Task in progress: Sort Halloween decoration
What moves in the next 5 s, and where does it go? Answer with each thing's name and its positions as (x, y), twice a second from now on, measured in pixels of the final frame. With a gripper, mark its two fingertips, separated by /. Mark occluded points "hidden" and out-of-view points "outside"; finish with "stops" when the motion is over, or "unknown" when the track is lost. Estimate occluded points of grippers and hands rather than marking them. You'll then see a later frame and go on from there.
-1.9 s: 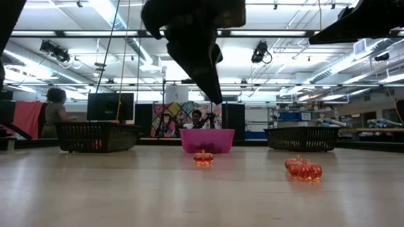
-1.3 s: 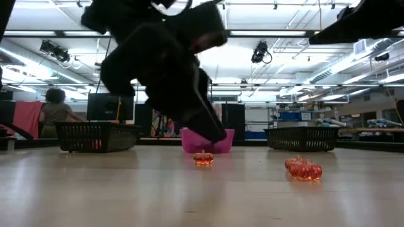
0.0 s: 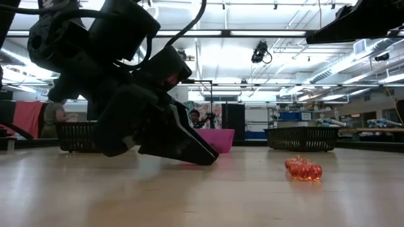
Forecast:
orange translucent mini pumpkin: hidden hidden hidden (173, 118) (111, 117) hidden hidden hidden hidden hidden hidden
robot's left gripper: (213, 164)/(211, 169) (210, 170)/(209, 172) (203, 153)/(202, 154) (187, 115)/(186, 116) (129, 102)/(129, 102) (75, 105)/(74, 105) outside outside outside outside outside
robot's right gripper: (313, 40)/(307, 42) (313, 40)/(308, 42) (313, 41)/(307, 42) (313, 40)/(307, 42) (313, 41)/(307, 42) (312, 40)/(307, 41) (313, 39)/(307, 40) (305, 42)/(300, 42) stops

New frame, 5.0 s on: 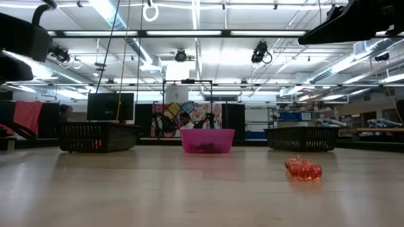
orange translucent mini pumpkin: hidden hidden hidden hidden hidden hidden (5, 155) (23, 156) (25, 156) (36, 156) (86, 156)
robot's left gripper: outside outside outside outside outside outside outside (43, 146)/(42, 147) (35, 133)/(34, 133) (0, 155)/outside (73, 168)/(72, 169)

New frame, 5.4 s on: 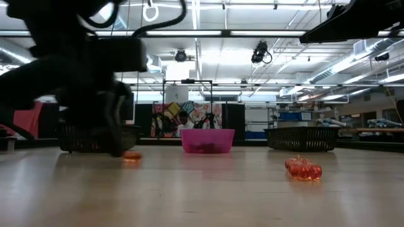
orange translucent mini pumpkin: (131, 155) (169, 156) (169, 156) (169, 156) (169, 156) (169, 156) (169, 156) (169, 156) hidden hidden hidden
robot's left gripper: (118, 155)/(118, 156) (191, 117)/(191, 117) (195, 100)/(195, 100) (196, 120)/(196, 119) (191, 137)/(191, 137) (190, 156)/(190, 159) (187, 163)/(186, 164) (185, 162)/(185, 163) (182, 148)/(181, 149) (168, 121)/(167, 122) (131, 97)/(130, 98)

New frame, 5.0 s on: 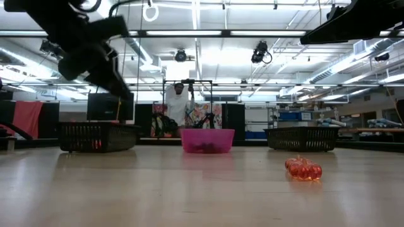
orange translucent mini pumpkin: (298, 165) (298, 165) (298, 165) (298, 165) (298, 165) (297, 165) (295, 165) (292, 164) (291, 163) hidden (200, 144)
orange translucent mini pumpkin: (306, 171) (306, 171) (306, 171) (306, 171) (306, 171) (311, 170) (320, 168) stops
robot's left gripper: (131, 97)/(130, 98) (121, 105)/(122, 107) (166, 91)/(166, 89) (214, 109)/(215, 106) (284, 127)/(292, 124) (316, 147)/(332, 148) (301, 163)/(313, 169) (298, 171)/(306, 177) (294, 183)/(295, 185) (276, 167)/(277, 169) (215, 154)/(214, 156)

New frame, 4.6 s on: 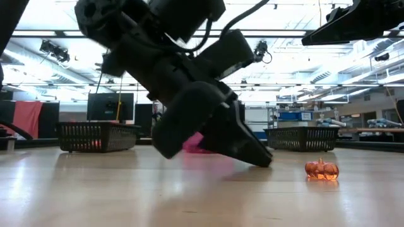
orange translucent mini pumpkin: hidden (200, 144) (187, 144) (157, 154) (158, 154) (158, 154) (158, 154) (158, 154) (158, 154) (166, 150) (166, 134)
robot's left gripper: (267, 165)/(267, 168) (210, 145)/(209, 147) (202, 143)/(201, 143) (183, 152)/(182, 152) (177, 139)/(177, 139) (165, 150)/(165, 150) (144, 152)/(144, 152) (150, 147)/(152, 151) (159, 155)/(161, 158) (166, 158)/(166, 159) (172, 140)/(172, 141)

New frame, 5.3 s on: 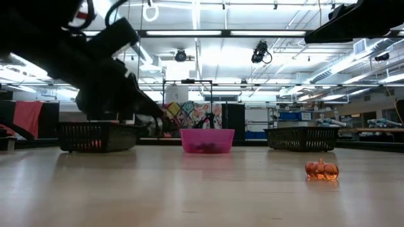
orange translucent mini pumpkin: (158, 115) hidden (112, 108) hidden hidden hidden hidden hidden hidden hidden hidden
robot's left gripper: (162, 114)/(162, 115) (122, 100)/(124, 101) (113, 111)/(120, 112) (160, 97)/(163, 95) (207, 125)/(208, 121) (293, 133)/(313, 135) (320, 158)/(347, 163) (324, 171)/(335, 174) (327, 168)/(329, 168) (317, 160)/(320, 161) (317, 144)/(335, 146)
robot's right gripper: (314, 39)/(306, 42) (314, 39)/(306, 42) (314, 39)/(306, 41) (314, 38)/(306, 41) (314, 39)/(306, 41) (326, 39)/(314, 41) (329, 39)/(316, 41) stops

